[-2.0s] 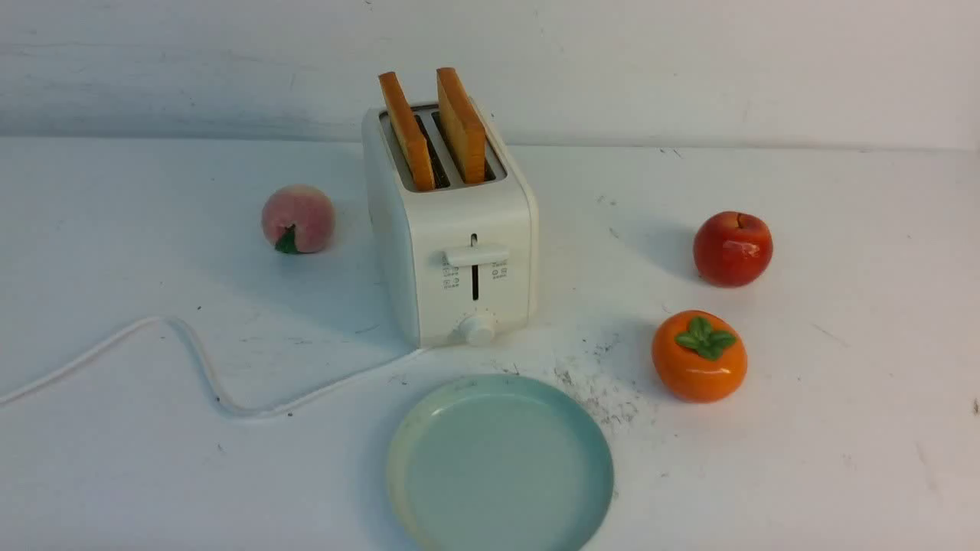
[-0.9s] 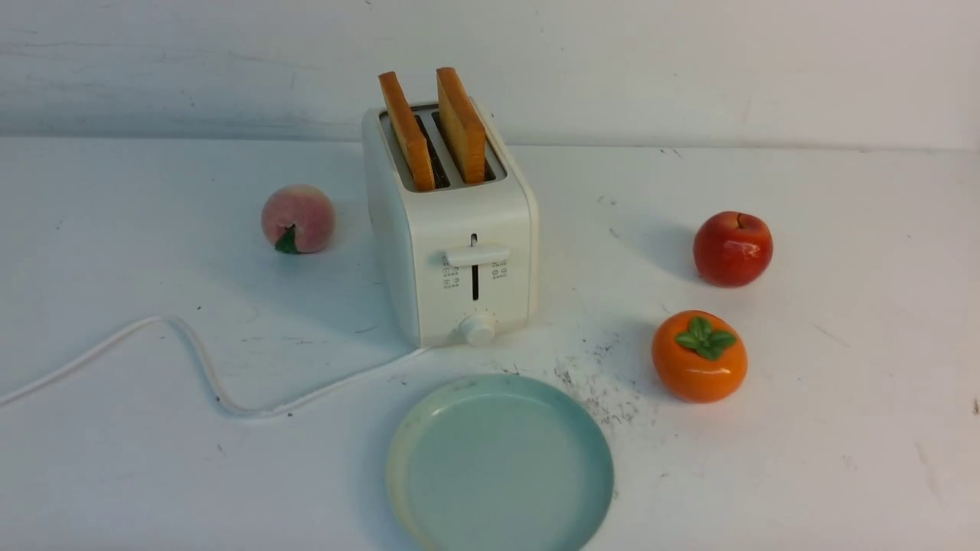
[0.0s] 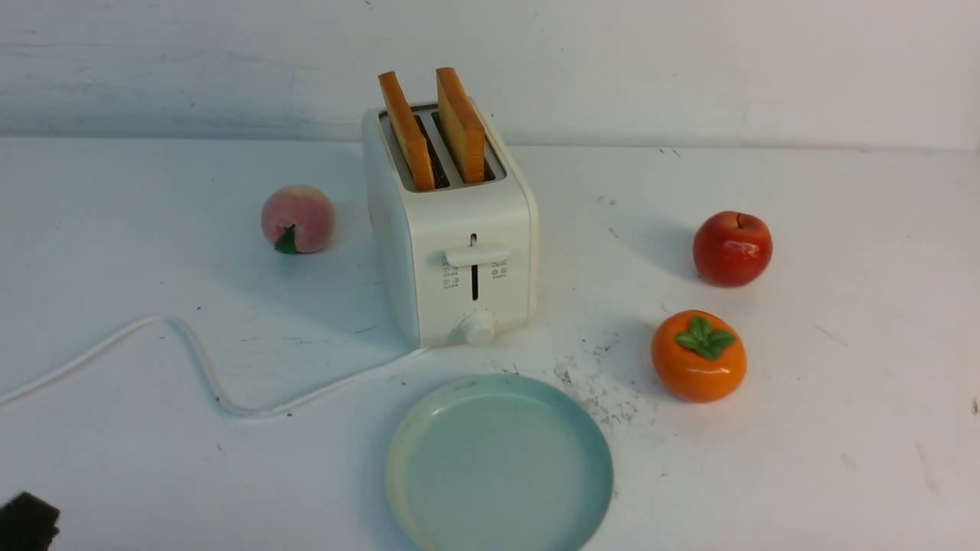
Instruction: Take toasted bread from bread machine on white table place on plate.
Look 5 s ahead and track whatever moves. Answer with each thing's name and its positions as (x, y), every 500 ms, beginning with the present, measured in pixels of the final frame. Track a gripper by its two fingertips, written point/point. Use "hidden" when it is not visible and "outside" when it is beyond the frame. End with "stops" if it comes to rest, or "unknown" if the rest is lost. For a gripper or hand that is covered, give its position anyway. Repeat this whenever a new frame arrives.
toasted bread slice: (407, 142) (407, 142) (407, 142) (407, 142) (407, 142) (407, 142) (407, 142) (407, 142) (403, 150) hidden (389, 303)
robot's left gripper: (32, 535)/(47, 518) (2, 496)/outside outside (66, 302)/(66, 302) (260, 105)/(260, 105) (440, 109)/(443, 108) (367, 92)/(416, 89) (384, 132)/(429, 132) (401, 125)/(416, 124) outside (369, 262)/(390, 261)
robot's right gripper: outside outside outside outside (959, 508)/(961, 508) outside outside outside outside outside outside

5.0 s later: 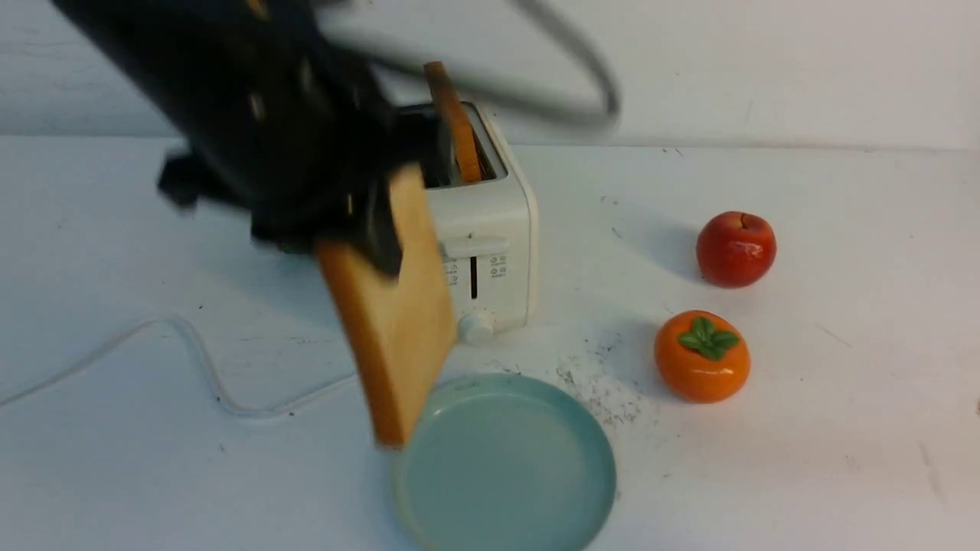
toasted bread slice: (389, 303) (547, 429) (548, 450) (542, 454) (529, 465) (518, 474) stops
toasted bread slice: (453, 132) (452, 132) (452, 132) (452, 132) (452, 132) (452, 132) (452, 132) (452, 132) (452, 132) (452, 132) (488, 106)
light green plate: (501, 467) (501, 467) (516, 471) stops
robot's left gripper: (369, 262)/(390, 261) (539, 414)/(558, 414) (525, 442)/(542, 445) (503, 434)/(535, 440) (425, 357)/(505, 377) (360, 125)/(360, 125) (139, 171)/(139, 171) (64, 181)/(64, 181) (55, 182)/(55, 182) stops
robot's right gripper: outside outside outside outside outside (873, 377)/(874, 376) (622, 270)/(624, 269) (394, 120)/(453, 100) (438, 108)/(498, 95) (438, 151)/(489, 140) (443, 148)/(465, 139)

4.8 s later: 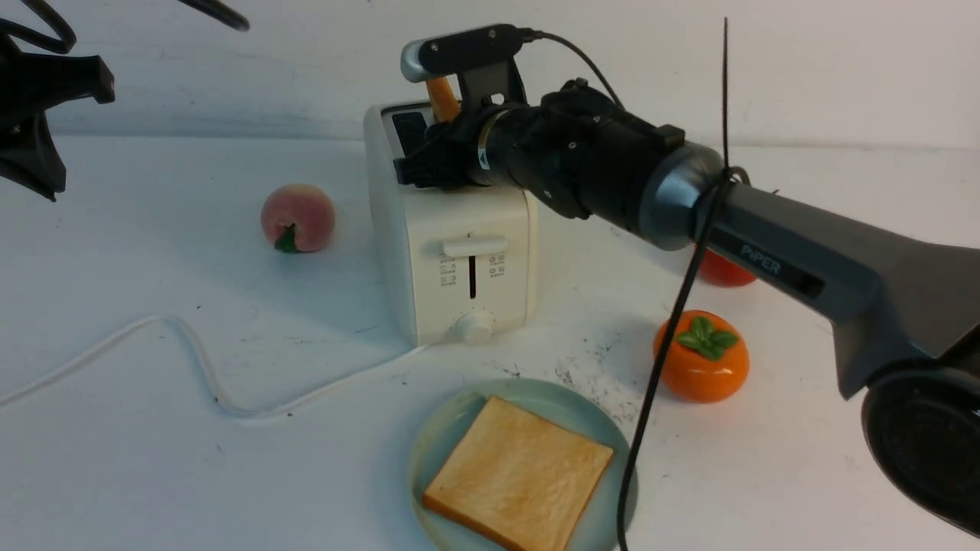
toasted bread slice: (518, 474) (518, 474) (518, 474) (518, 474) (518, 474) (487, 476) (476, 476) stops
toasted bread slice: (453, 132) (539, 67) (625, 3) (584, 199) (544, 394) (499, 456) (498, 455) (513, 465) stops
light green plate: (522, 471) (522, 471) (522, 471) (522, 471) (522, 471) (493, 473) (484, 473) stops
robot's right gripper: (438, 152)/(468, 142) (460, 113)/(475, 109) outside (843, 174)/(865, 167) (569, 410)/(585, 411) (519, 441)/(534, 445) (503, 452)/(561, 450) (644, 316)/(701, 302) outside outside (966, 500)/(968, 500)

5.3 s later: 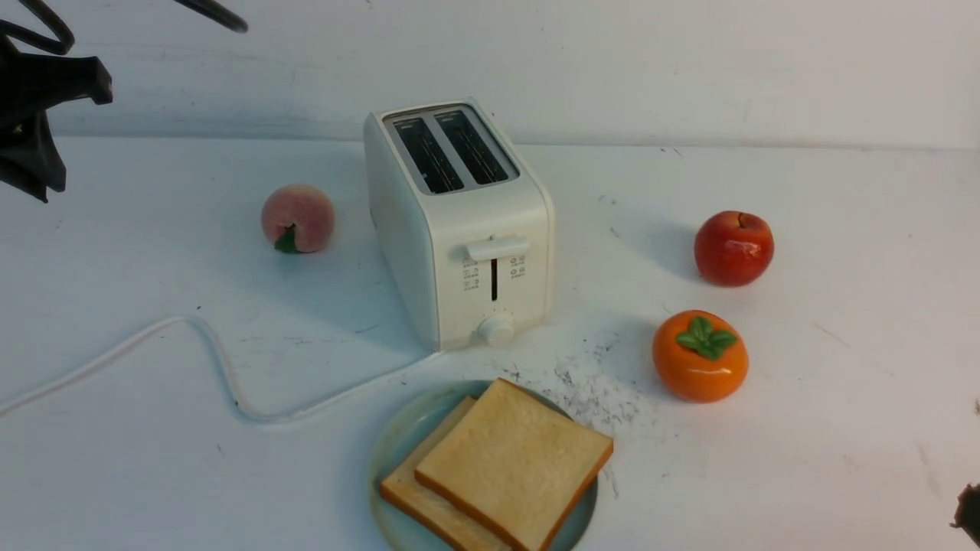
robot's left gripper: (45, 183)/(59, 180) (51, 189)/(67, 186) (105, 205)/(122, 201) (132, 202)/(148, 196) (96, 187)/(114, 180) outside (35, 429)/(35, 429) outside outside outside outside
robot's right gripper: (963, 508)/(966, 507) (967, 508)/(973, 507) outside outside outside outside stops

